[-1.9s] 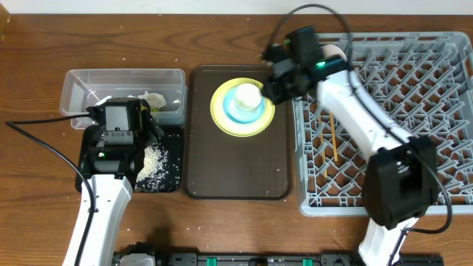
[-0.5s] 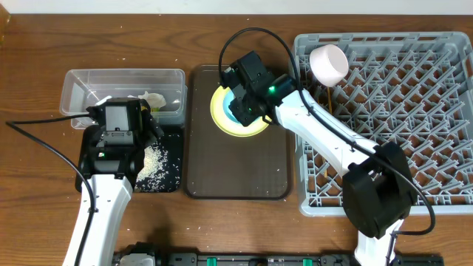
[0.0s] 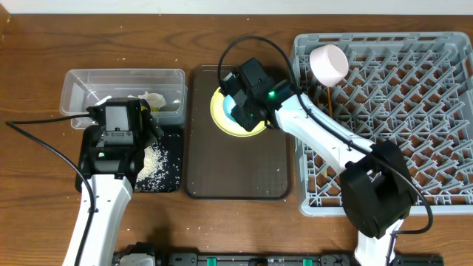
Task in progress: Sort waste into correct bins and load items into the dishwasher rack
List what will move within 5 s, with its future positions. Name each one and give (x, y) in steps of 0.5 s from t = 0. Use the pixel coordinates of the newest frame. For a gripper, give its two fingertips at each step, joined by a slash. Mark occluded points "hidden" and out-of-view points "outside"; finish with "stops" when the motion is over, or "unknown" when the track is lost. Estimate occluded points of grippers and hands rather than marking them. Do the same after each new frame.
white cup: hidden hidden hidden (281, 83) (300, 95) (300, 97) (315, 89) (324, 89) (326, 91) (326, 91) hidden
robot's right gripper: (239, 115)/(246, 108) (242, 110)/(242, 110) (239, 100)/(239, 100) (292, 88)/(292, 88) (300, 96)/(300, 96) (307, 105)/(307, 105) (314, 111)/(314, 111) (316, 111)/(316, 111) (314, 104)/(320, 103) (330, 91)/(341, 89) (330, 93)/(338, 92)

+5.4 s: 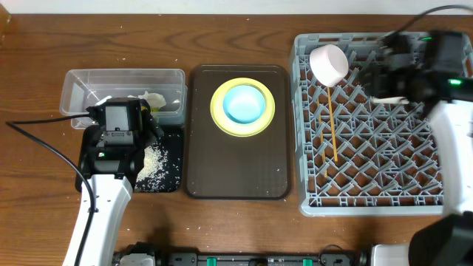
white cup: (390, 89) (390, 89) (390, 89) (390, 89) (388, 89) (386, 89) (384, 89) (377, 72) (318, 74) (294, 88) (296, 93)
robot's right gripper: (366, 74)/(380, 73) (438, 87)/(457, 93) (422, 91)/(434, 93) (409, 87)/(419, 86) (403, 87)/(412, 85) (395, 85)/(402, 84) (395, 83)/(395, 83) (389, 71)/(389, 71) (328, 73)/(328, 73) (300, 85)/(300, 85) (303, 90)/(303, 90)

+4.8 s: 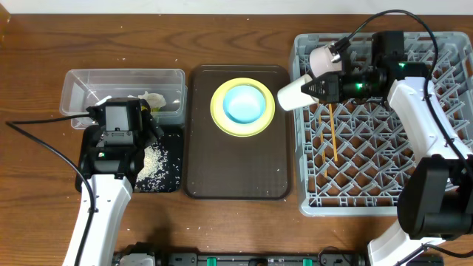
white cup: (298, 93) (293, 93) (301, 93) (309, 94) (316, 95) (317, 104) (318, 112) stops
robot's right gripper: (303, 89)/(303, 89) (301, 95)/(301, 95) (309, 100)/(309, 100) (314, 109)/(314, 109) (316, 120)/(316, 120) (326, 122)/(326, 122) (334, 100)/(340, 99) (268, 104)/(281, 95) (228, 123)/(239, 111) (225, 121)/(233, 113) (227, 121)/(233, 113)

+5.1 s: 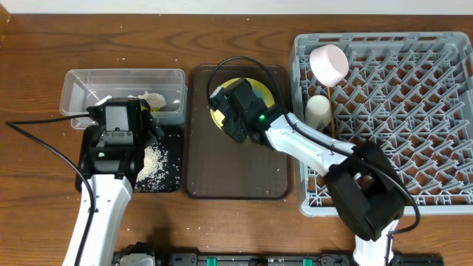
light blue bowl: (244, 104) (245, 103) (259, 87) (322, 87) (349, 101) (345, 115) (338, 127) (333, 140) (328, 151) (316, 125) (318, 82)
robot's right gripper: (228, 122)/(233, 115) (230, 118)/(230, 118) (246, 93)/(246, 93) (325, 74)/(325, 74) (362, 92)/(362, 92) (357, 102)/(357, 102) (349, 125)/(349, 125) (339, 143)/(339, 143) (339, 143)/(339, 143) (337, 121)/(337, 121) (321, 70)/(321, 70)

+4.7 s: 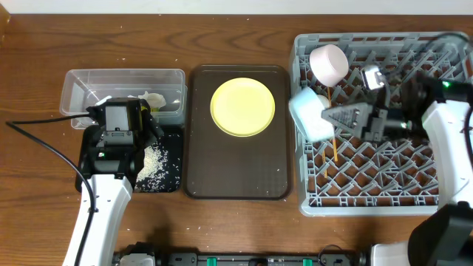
light blue bowl: (311, 115) (323, 61) (268, 108) (248, 129) hidden hidden hidden (244, 163) stops
robot's right gripper: (322, 113)/(322, 113) (319, 56)/(319, 56) (243, 116)/(243, 116) (226, 152)/(226, 152) (219, 168)/(222, 166) (224, 176)/(230, 172) (228, 183)/(230, 181) (230, 182)/(230, 182) (230, 182)/(230, 182) (230, 184)/(232, 183) (225, 190)/(237, 178)

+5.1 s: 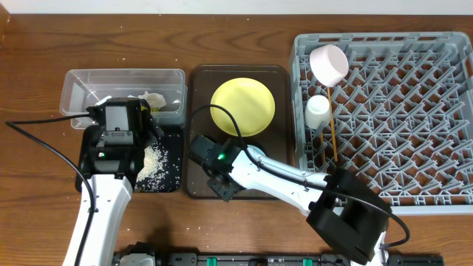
light blue bowl: (245, 165) (245, 166) (244, 169) (262, 155) (293, 130) (305, 135) (308, 145) (306, 146) (311, 146) (318, 147) (325, 148)
robot's right gripper: (225, 190)/(237, 177) (231, 184)/(232, 182) (231, 182)/(231, 182) (235, 155)/(235, 155) (291, 122)/(291, 122) (301, 141)/(301, 141) (310, 150)/(310, 150) (307, 152)/(307, 152) (319, 147)/(319, 147) (322, 154)/(323, 154) (329, 160)/(335, 161)

